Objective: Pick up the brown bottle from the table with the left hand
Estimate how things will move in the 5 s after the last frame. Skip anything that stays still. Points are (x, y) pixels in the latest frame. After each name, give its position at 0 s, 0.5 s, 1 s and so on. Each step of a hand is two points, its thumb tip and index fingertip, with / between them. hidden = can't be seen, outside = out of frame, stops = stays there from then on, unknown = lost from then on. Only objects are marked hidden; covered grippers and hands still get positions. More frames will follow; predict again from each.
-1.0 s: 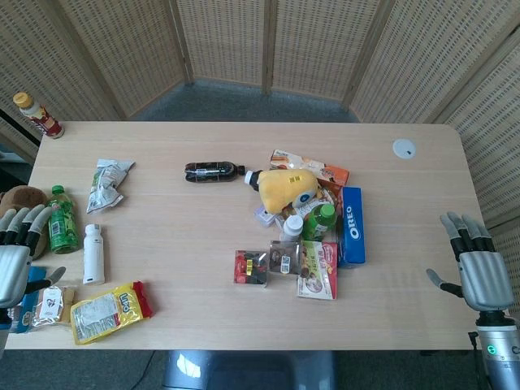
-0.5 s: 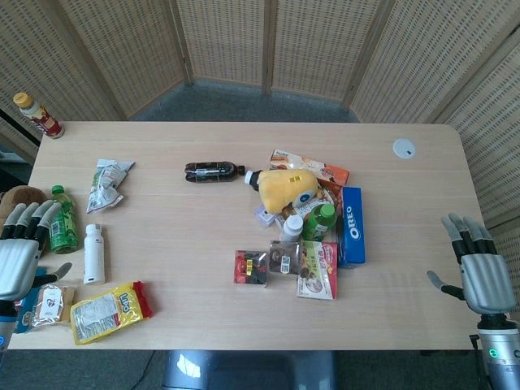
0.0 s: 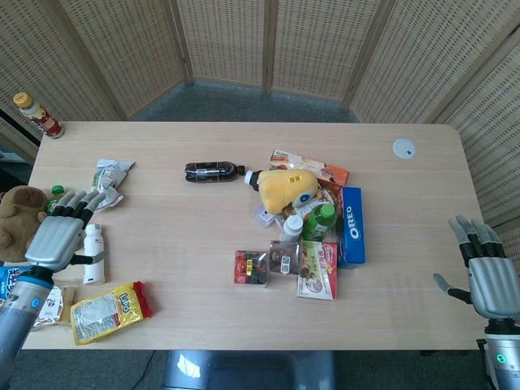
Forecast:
dark brown bottle: (214, 171) (214, 171) (214, 171) (214, 171) (214, 171) (219, 179) (219, 179) (219, 179) (221, 181) (222, 193) (227, 223)
left robot hand: (106, 253)/(105, 194) (164, 223)/(158, 175) (190, 210)/(184, 167) (210, 205)/(204, 165) (217, 210)/(212, 169) (214, 241)/(217, 199) (196, 232)/(194, 187) (215, 220)/(213, 177) (224, 222)/(224, 180) (223, 254)/(227, 210) (215, 259)/(222, 214)
right robot hand: (435, 275)/(450, 220) (449, 276)/(470, 222) (463, 279)/(486, 224) (475, 283)/(502, 228) (472, 282)/(499, 227) (466, 280)/(492, 225) (470, 285)/(497, 230) (478, 289)/(508, 235) (479, 289)/(509, 236) (475, 289)/(506, 236) (479, 293)/(512, 240)

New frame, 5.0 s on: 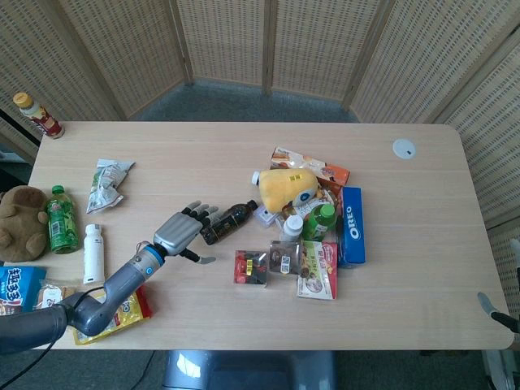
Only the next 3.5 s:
dark brown bottle: (227, 223) (228, 222) (226, 218) (225, 217) (224, 212) (217, 203) (208, 186) (203, 166)
left robot hand: (215, 259)/(222, 214) (223, 246)/(233, 200) (224, 243)/(231, 199) (221, 238)/(227, 199) (223, 230)/(227, 194) (218, 216)/(223, 192) (209, 200)/(214, 174) (201, 186)/(208, 154)

